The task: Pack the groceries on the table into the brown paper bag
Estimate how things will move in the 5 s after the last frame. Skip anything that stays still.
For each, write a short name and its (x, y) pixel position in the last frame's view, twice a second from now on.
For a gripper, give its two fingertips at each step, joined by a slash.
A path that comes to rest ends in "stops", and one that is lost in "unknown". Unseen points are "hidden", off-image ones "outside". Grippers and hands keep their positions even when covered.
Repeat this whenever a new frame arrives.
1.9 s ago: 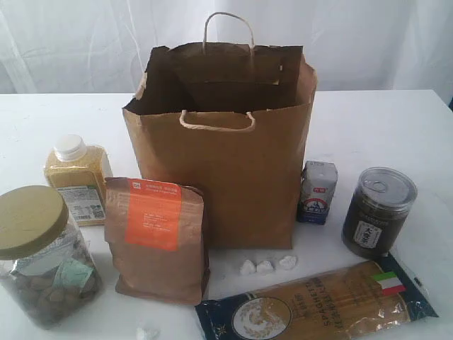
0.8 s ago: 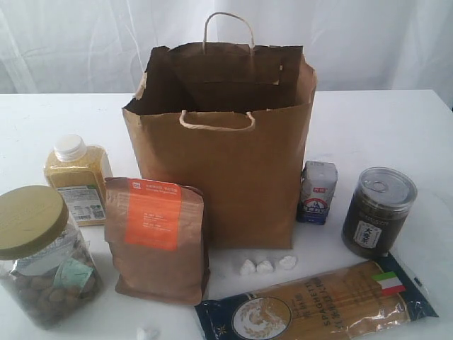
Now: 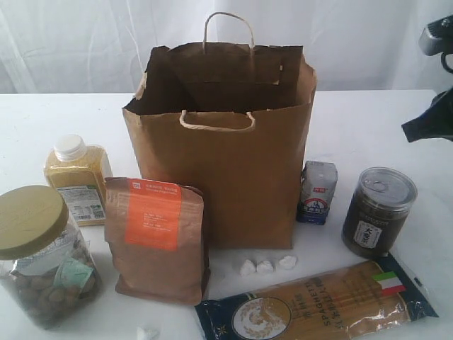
dark tea can with silver lid: (379, 212) (379, 212) (379, 212) (378, 213) (373, 210) (388, 162) (402, 114) (339, 44) (238, 30) (202, 69) (200, 86)
spaghetti packet: (316, 307) (316, 307) (316, 307) (316, 307) (317, 307) (319, 310) (320, 313) stops
robot's right gripper: (418, 131)/(423, 129) (363, 157)/(412, 127) (346, 180)/(392, 157) (348, 210)/(390, 187) (353, 217)/(387, 198) (370, 204)/(411, 188) (391, 149)/(437, 132) outside outside (188, 39)/(227, 40) (173, 77)/(210, 62)

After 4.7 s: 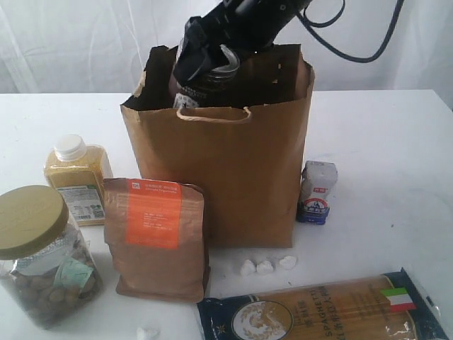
dark tea can with silver lid: (202, 82) (199, 89) (197, 96) (196, 116) (196, 118) hidden hidden hidden hidden hidden hidden
brown paper bag with handles: (219, 142) (219, 142) (219, 142) (219, 142) (212, 142) (199, 141) stops
robot's right gripper: (180, 76)/(217, 65) (172, 80)/(208, 65) (170, 90)/(205, 70) (172, 116)/(205, 95) (171, 114)/(205, 94) (163, 113)/(209, 86) (182, 76)/(231, 41) outside (399, 41)/(406, 34) outside (449, 70)/(449, 70)

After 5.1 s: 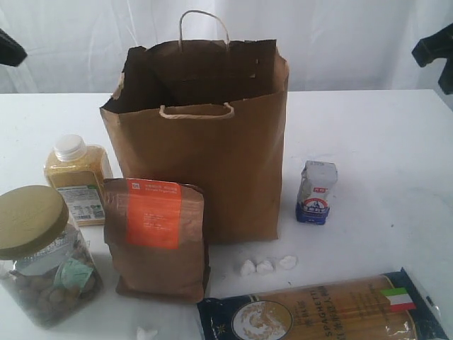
yellow grain bottle with white cap: (79, 181) (79, 181) (79, 181) (79, 181) (79, 181) (79, 181) (79, 181) (79, 181) (80, 180) (81, 171) (77, 136)
robot's left gripper: outside (79, 46)/(81, 51) (69, 36)/(82, 85) (67, 28)/(83, 78) (91, 52)/(106, 94) (102, 77)/(111, 118) (97, 99)/(100, 141) (99, 111)/(102, 151) (100, 121)/(103, 150) (99, 112)/(103, 141) (92, 82)/(101, 111)
robot's right gripper: (446, 86)/(446, 86) (442, 127)/(442, 127) (441, 146)/(441, 146) (426, 215)/(426, 215) (422, 296)/(422, 296) (433, 264)/(433, 264) (431, 263)/(431, 263) (432, 272)/(432, 272) stops

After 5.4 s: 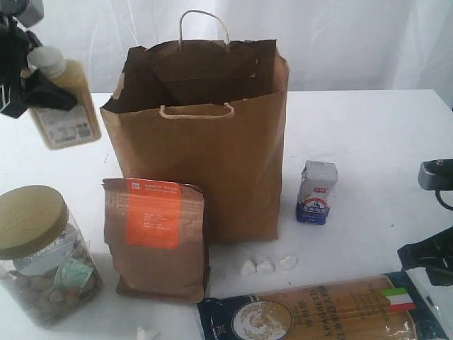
yellow grain bottle with white cap: (62, 100) (122, 4) (168, 13) (220, 48) (230, 60) (236, 73) hidden hidden hidden hidden hidden
brown paper bag with handles: (199, 140) (199, 140) (199, 140) (199, 140) (199, 140) (200, 140) (207, 144) stops
robot's left gripper: (68, 25)/(85, 56) outside outside outside (237, 13)/(262, 22) (233, 24)/(258, 35) (224, 48)/(252, 64) outside outside outside outside
robot's right gripper: (433, 277)/(433, 277) (430, 281)/(430, 281) (422, 279)/(422, 280) (422, 279)/(422, 280) (421, 280)/(422, 280) (421, 280)/(421, 280) (420, 280)/(420, 280) (414, 282)/(415, 282) stops

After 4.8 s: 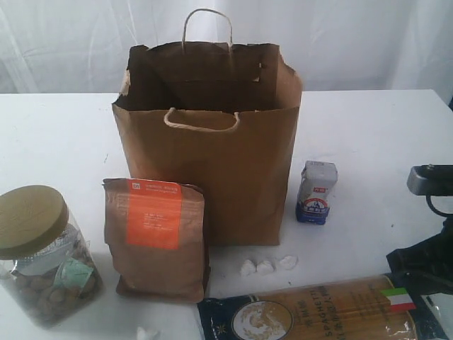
robot's left gripper: outside (58, 75)/(60, 77) outside (30, 73)/(32, 73) (10, 79)/(55, 109) (18, 57)/(68, 84) (12, 76)/(51, 114) (0, 81)/(47, 113) (7, 121)/(57, 145) (30, 125)/(58, 182) (39, 131)/(63, 188)
robot's right gripper: (413, 286)/(413, 286) (411, 283)/(411, 283) (411, 283)/(411, 283) (411, 283)/(411, 283) (410, 279)/(411, 279) (410, 277)/(410, 277) (410, 276)/(410, 276) (410, 276)/(410, 276) (410, 272)/(410, 272) (410, 265)/(410, 265) (410, 264)/(410, 264)

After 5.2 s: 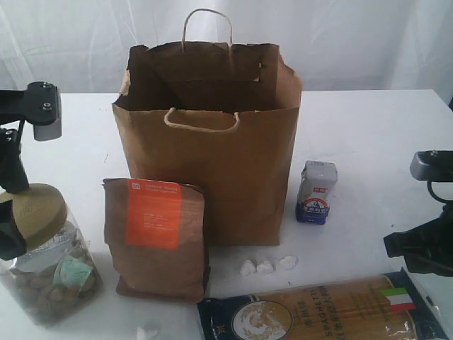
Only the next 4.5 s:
clear nut jar with gold lid: (42, 254) (40, 248) (42, 252) (43, 251) (43, 245) (44, 240) (43, 236) (42, 237) (40, 240) (39, 242)
robot's left gripper: (44, 138)/(61, 198) (41, 129)/(62, 189) (37, 130)/(61, 189) (34, 129)/(64, 185) (42, 117)/(74, 171) (45, 117)/(77, 171) (51, 112)/(83, 166) (54, 124)/(85, 174) (52, 127)/(82, 177) (43, 128)/(77, 176)

